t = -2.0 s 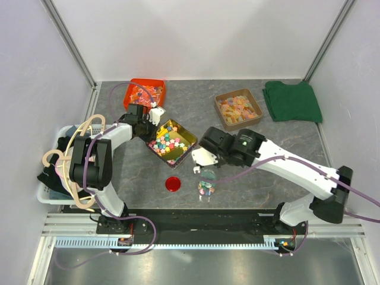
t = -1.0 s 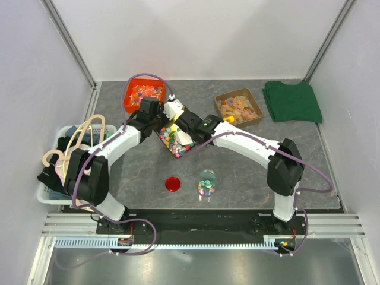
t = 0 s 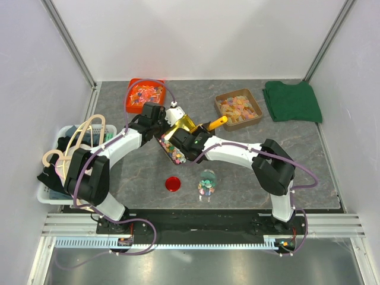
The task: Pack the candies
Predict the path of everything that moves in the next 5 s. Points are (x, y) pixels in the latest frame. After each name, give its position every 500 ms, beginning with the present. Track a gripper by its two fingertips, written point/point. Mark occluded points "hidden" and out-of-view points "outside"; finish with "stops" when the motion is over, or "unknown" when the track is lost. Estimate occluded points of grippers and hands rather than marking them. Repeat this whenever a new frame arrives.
yellow plastic scoop: (195, 134) (193, 139) (192, 144) (191, 145) (190, 147) (191, 148) (191, 148) (193, 148) (195, 146) (197, 141) (203, 137)
robot's right gripper: (213, 126)/(210, 123) (209, 131)/(206, 128) (208, 136)/(204, 133) (206, 140)/(202, 137) (202, 147)/(199, 143) (202, 149)/(199, 145) (205, 148)/(203, 144) (201, 150)/(200, 146) (204, 148)/(204, 144) (207, 143)/(207, 139) (213, 142)/(213, 137)

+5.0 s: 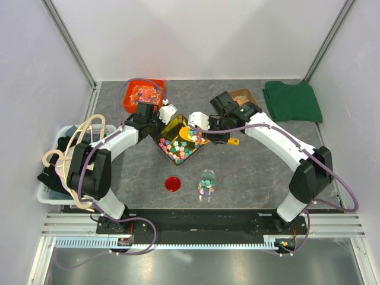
yellow plastic scoop: (204, 137) (226, 150) (232, 164) (231, 168) (230, 169) hidden (232, 166) (231, 165) (228, 159) (225, 138) (220, 132)
pale mint star candy: hidden hidden hidden hidden hidden hidden (236, 205) (259, 211) stops
robot's right gripper: (214, 142)/(214, 138) (237, 154)/(237, 149) (245, 165)/(244, 160) (247, 166)/(245, 161) (245, 165)/(243, 160) (244, 161)/(242, 156) (244, 159)/(241, 154) (244, 158)/(241, 153) (238, 152)/(236, 146) (237, 137)/(237, 131) (230, 138)/(231, 133)

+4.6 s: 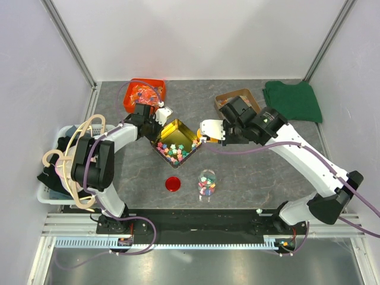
yellow plastic scoop: (224, 135) (220, 132) (234, 114) (253, 111) (255, 111) (255, 112) (255, 112) (255, 112) (255, 112) (255, 112) (249, 113)
clear glass jar: (207, 183) (207, 183) (207, 183) (207, 183) (207, 183) (206, 183) (204, 180) (208, 173) (210, 160) (206, 150) (204, 148)
robot's left gripper: (160, 136)/(160, 136) (160, 135)/(160, 135) (153, 125)/(164, 132) (182, 118)/(189, 133) (205, 156)/(205, 172) (207, 163)/(207, 173) (209, 169)/(209, 169) (211, 160)/(211, 160) (211, 143)/(211, 143) (206, 135)/(209, 146) (193, 110)/(201, 123)
robot's right gripper: (236, 137)/(236, 132) (231, 137)/(232, 133) (241, 123)/(244, 119) (259, 120)/(262, 117) (260, 120)/(264, 117) (260, 121)/(264, 118) (259, 121)/(263, 118) stops

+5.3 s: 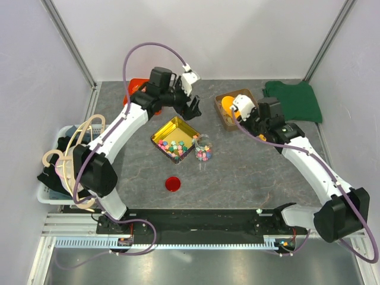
yellow plastic scoop: (240, 116) (220, 126) (216, 123) stops
robot's left gripper: (191, 100)/(201, 114) (196, 102)/(203, 111) (198, 107)/(204, 113) (202, 111)/(202, 112) (203, 112)/(203, 113) (200, 113)/(200, 113) (200, 112)/(200, 112) (201, 113)/(201, 113) (201, 114)/(201, 114) (201, 114)/(201, 114) (194, 109)/(196, 111)
robot's right gripper: (246, 125)/(249, 121) (228, 133)/(230, 129) (224, 130)/(226, 125) (223, 127)/(225, 122) (219, 134)/(227, 118) (220, 130)/(226, 118) (218, 130)/(224, 119) (218, 127)/(222, 119) (218, 129)/(222, 121) (218, 127)/(220, 122) (218, 129)/(220, 124)

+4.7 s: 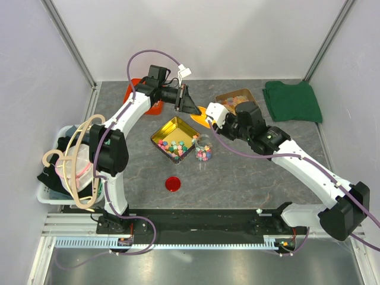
gold square candy tin: (176, 140) (176, 140) (176, 140) (176, 140) (176, 140) (175, 137) (173, 134) (171, 133) (168, 131) stops
yellow plastic scoop: (214, 122) (216, 121) (218, 121) (218, 118) (217, 116) (203, 121) (188, 125) (183, 125) (179, 125) (175, 126) (175, 126)
robot's left gripper: (201, 114)/(201, 114) (175, 101)/(180, 102) (157, 111)/(168, 117) (155, 125)/(165, 131) (158, 129)/(163, 133) (162, 133)/(162, 133) (160, 128)/(160, 128) (157, 121)/(157, 121) (154, 122)/(154, 122) (152, 122)/(152, 122) (154, 126)/(154, 126)
robot's right gripper: (218, 127)/(220, 123) (220, 129)/(222, 125) (223, 127)/(225, 122) (225, 125)/(227, 120) (224, 122)/(226, 117) (216, 123)/(217, 118) (204, 125)/(203, 120) (199, 122)/(196, 118) (192, 119)/(189, 115) stops

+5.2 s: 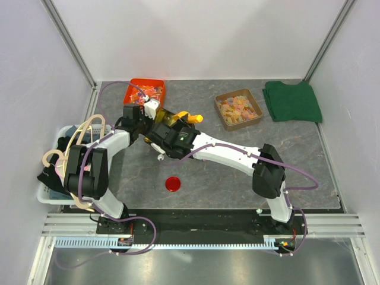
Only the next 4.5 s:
gold square candy tin: (167, 131) (167, 134) (167, 137) (167, 140) stops
yellow plastic scoop: (175, 126) (175, 135) (176, 142) (175, 145) (176, 145) (178, 143) (176, 142) (171, 139) (171, 137) (172, 135)
robot's right gripper: (190, 119)/(187, 115) (194, 127)/(190, 124) (192, 134)/(188, 131) (191, 140)/(187, 137) (190, 140)/(186, 138) (191, 137)/(187, 135) (188, 138)/(185, 134) (186, 137)/(183, 134) (181, 133)/(178, 129) (186, 131)/(184, 127)

